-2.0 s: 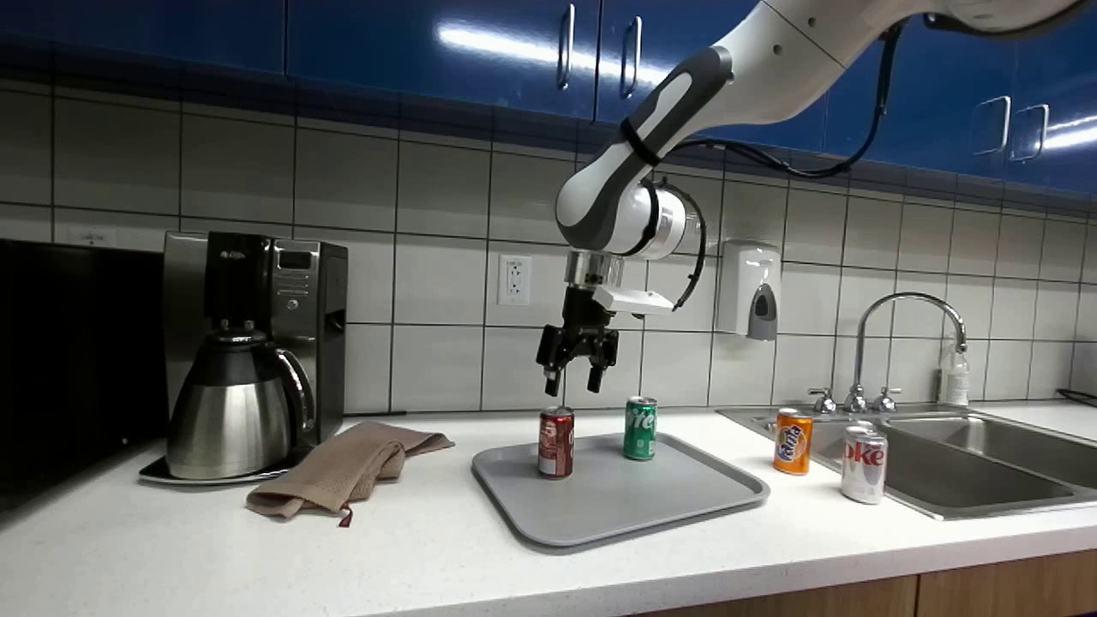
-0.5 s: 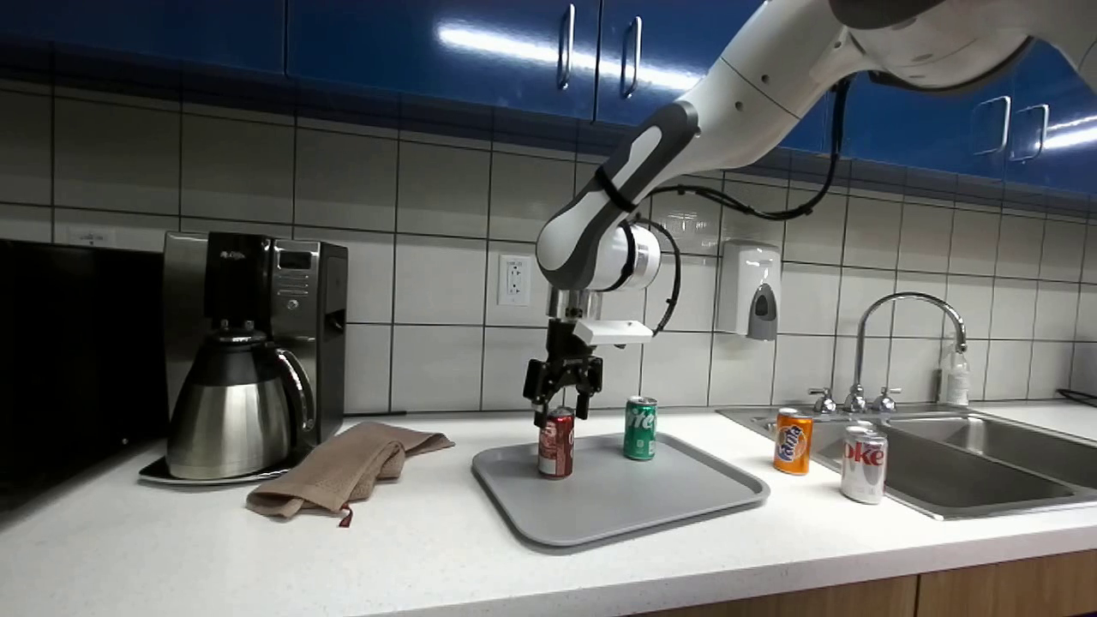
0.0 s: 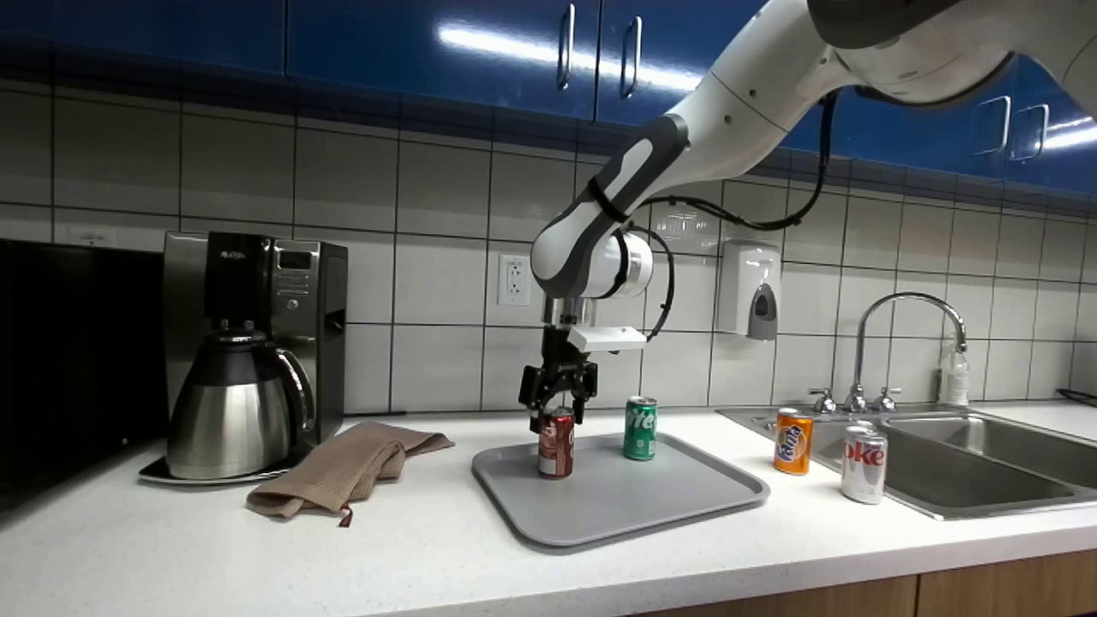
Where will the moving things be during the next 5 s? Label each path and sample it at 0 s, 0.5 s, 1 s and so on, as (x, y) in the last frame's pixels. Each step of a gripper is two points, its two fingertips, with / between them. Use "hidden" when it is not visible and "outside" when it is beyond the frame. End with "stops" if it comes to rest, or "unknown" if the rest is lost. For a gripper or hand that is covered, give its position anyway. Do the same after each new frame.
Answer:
red soda can: (555, 442) (555, 442) (555, 442) (554, 431) (551, 416) (546, 405) (540, 407) (534, 407) (529, 413) stops
gripper: (574, 423)/(539, 432) (573, 429)/(537, 439) (566, 434)/(542, 442) (566, 434)/(543, 441) (563, 414)/(539, 420) (557, 399)/(533, 404) (551, 402)/(527, 406) (544, 403)/(520, 407) (540, 407)/(516, 411) stops

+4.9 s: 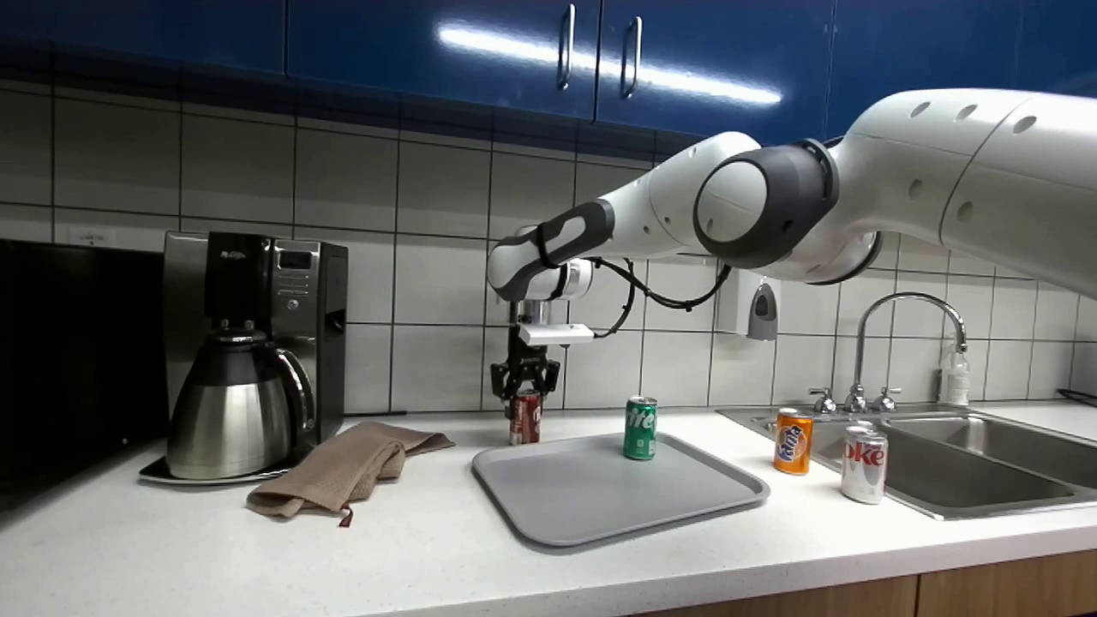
gripper: (536, 414)/(512, 419) (544, 406)/(508, 412) (543, 397)/(506, 403) (542, 383)/(505, 389) (543, 376)/(507, 381) (550, 373)/(513, 378) (573, 378)/(536, 385) (610, 376)/(573, 384) (643, 380)/(606, 388) (654, 400)/(617, 408) (652, 401)/(615, 409)

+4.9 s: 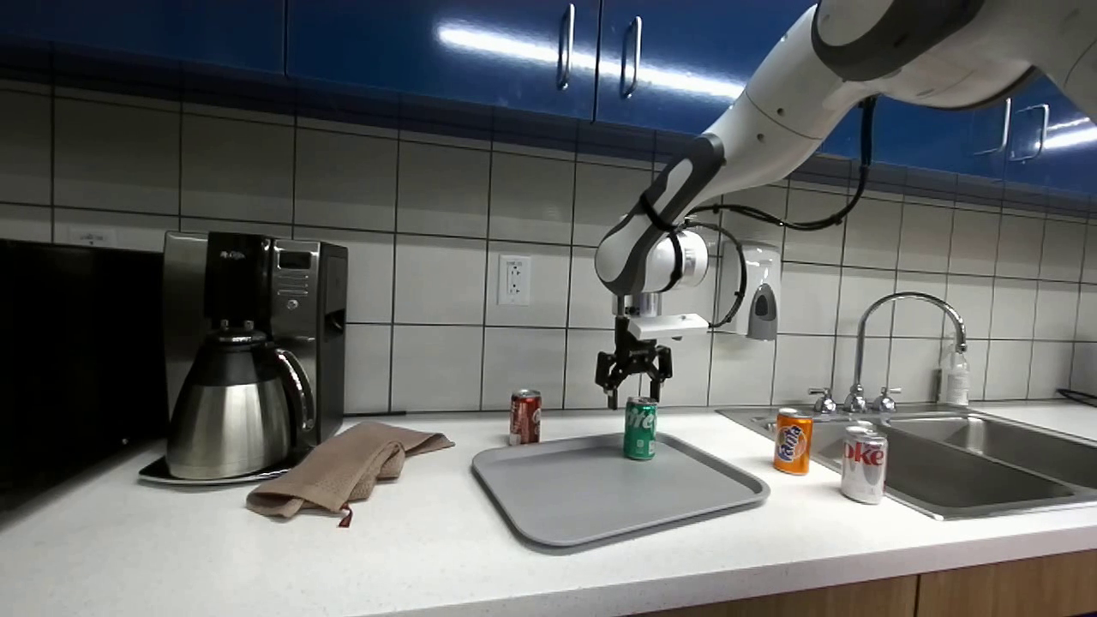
gripper: (652, 401)/(615, 409) (652, 407)/(615, 416) (655, 416)/(618, 425) (655, 416)/(618, 425) (655, 416)/(618, 425) (655, 416)/(618, 425) (655, 417)/(618, 426) stops

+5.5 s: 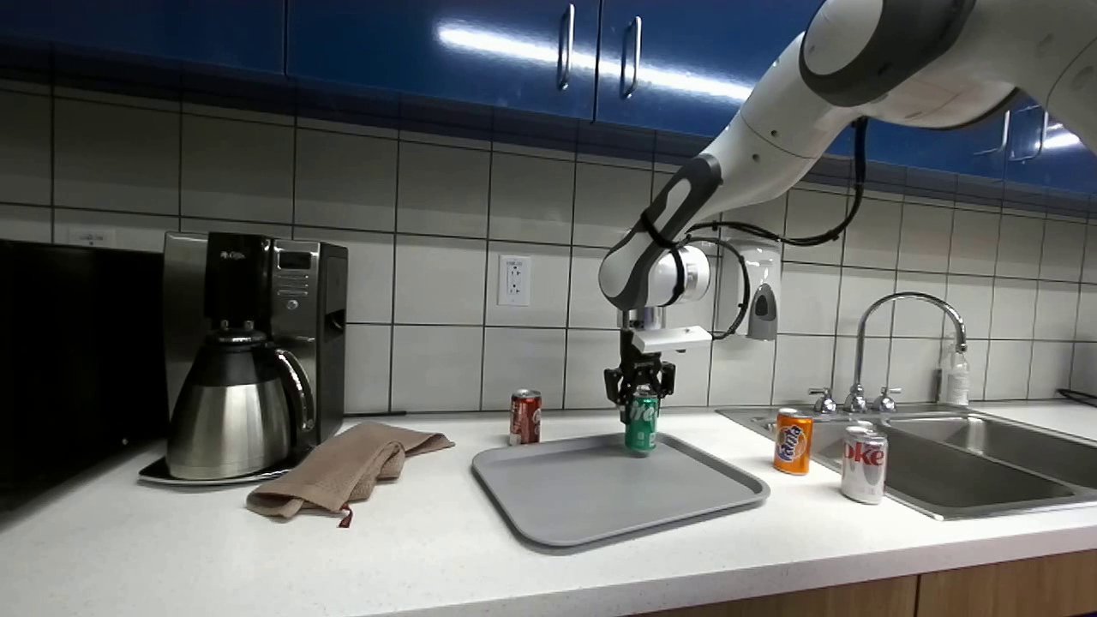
green Sprite can: (641, 420) (658, 406) (682, 401) (707, 401) (720, 406) (723, 417) (724, 422) stops
gripper: (653, 417)/(628, 423) (668, 403)/(643, 408) (694, 400)/(669, 404) (720, 399)/(695, 404) (732, 404)/(707, 409) (735, 414)/(709, 419) (736, 419)/(710, 424) (740, 413)/(702, 420) (739, 397)/(701, 403) (747, 383)/(708, 390) (752, 375)/(713, 382)

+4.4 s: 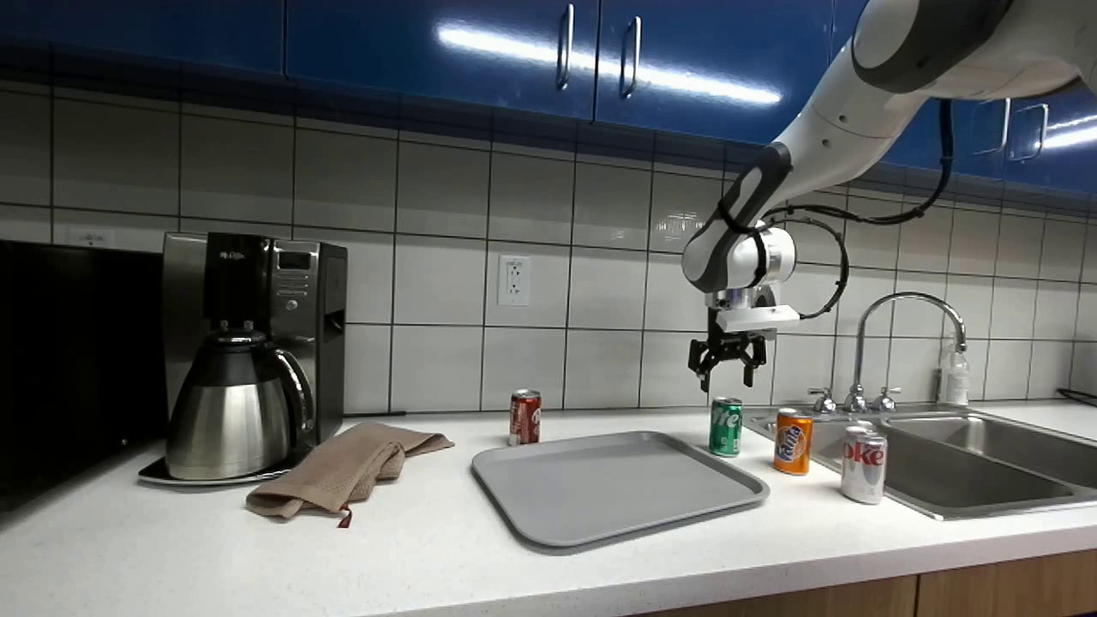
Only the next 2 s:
gripper: (746, 385)/(708, 391) (750, 377)/(711, 383) (759, 373)/(720, 382) (767, 381)/(725, 389) (774, 394)/(729, 401)

